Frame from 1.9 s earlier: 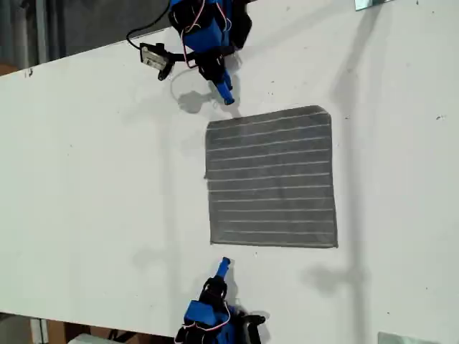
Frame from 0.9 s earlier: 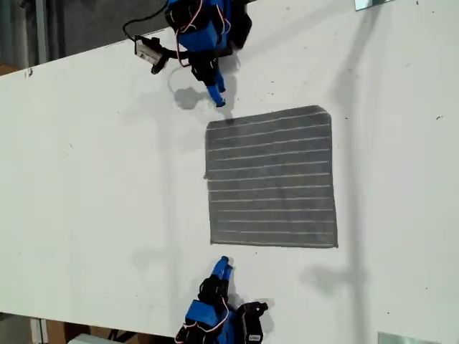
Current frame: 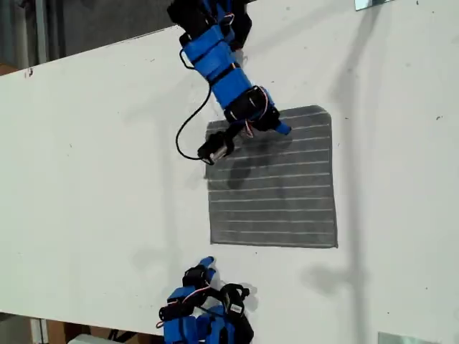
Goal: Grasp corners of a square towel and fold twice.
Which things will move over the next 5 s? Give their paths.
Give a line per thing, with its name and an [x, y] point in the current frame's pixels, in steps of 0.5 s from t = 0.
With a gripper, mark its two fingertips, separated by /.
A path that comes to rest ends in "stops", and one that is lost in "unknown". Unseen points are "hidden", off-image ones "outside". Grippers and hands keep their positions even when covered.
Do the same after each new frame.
robot's left gripper: [209, 256]/[210, 263] [207, 257]/[208, 264] [208, 258]/[209, 265] [208, 257]/[209, 264] [251, 249]/[249, 257] [308, 240]/[300, 249] [328, 237]/[317, 246] [332, 233]/[321, 242] [340, 228]/[339, 229] [332, 231]/[332, 231] [336, 226]/[336, 226]
robot's right gripper: [261, 102]/[278, 122] [297, 95]/[317, 114] [304, 108]/[322, 124] [308, 112]/[309, 112] [305, 112]/[305, 113] [303, 111]/[304, 112] [304, 112]/[304, 112] [303, 112]/[304, 113] [304, 113]/[304, 113] [301, 111]/[302, 111] [309, 113]/[310, 113]

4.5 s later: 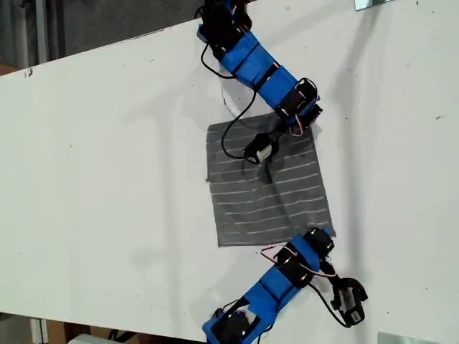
gray striped towel: [268, 180] [263, 180] [259, 180] [251, 182] [234, 183] [228, 182] [233, 181] [234, 180] stops
robot's left gripper: [332, 230]/[332, 230] [336, 226]/[336, 226] [311, 225]/[311, 225] [249, 224]/[249, 224] [217, 227]/[217, 227] [207, 231]/[207, 231] [229, 236]/[229, 236] [235, 237]/[235, 237] [236, 239]/[234, 247] [224, 247]/[223, 260] [223, 256]/[224, 268]
robot's right gripper: [301, 110]/[301, 111] [309, 113]/[310, 113] [277, 121]/[278, 121] [238, 129]/[239, 129] [204, 139]/[204, 140] [204, 132]/[204, 133] [224, 118]/[224, 118] [236, 115]/[236, 115] [238, 111]/[250, 129] [226, 108]/[237, 128] [225, 101]/[235, 122]

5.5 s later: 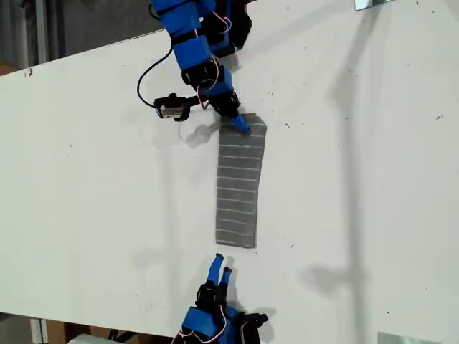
gray striped towel: [239, 180] [239, 180] [239, 172] [240, 164] [241, 146] [238, 148] [231, 163] [222, 154] [204, 118] [207, 118] [215, 126]
robot's left gripper: [227, 265]/[231, 275] [228, 264]/[231, 274] [229, 263]/[232, 273] [231, 262]/[234, 273] [226, 261]/[229, 271] [202, 261]/[207, 271] [193, 265]/[199, 274] stops
robot's right gripper: [236, 104]/[242, 125] [239, 97]/[242, 119] [242, 111]/[245, 131] [246, 120]/[246, 121] [250, 82]/[250, 83] [232, 99]/[232, 100] [223, 153]/[223, 153] [208, 131]/[208, 132] [185, 83]/[185, 84] [190, 86]/[190, 86] [207, 118]/[207, 118]

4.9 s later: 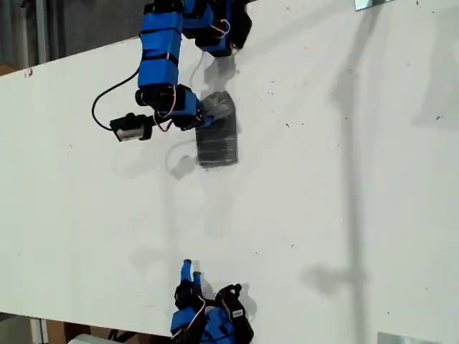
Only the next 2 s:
gray striped towel: [214, 125] [216, 132] [218, 137] stops
robot's right gripper: [205, 113]/[205, 114] [215, 140]/[215, 140] [216, 143]/[225, 161] [205, 137]/[212, 156] [212, 100]/[213, 119]

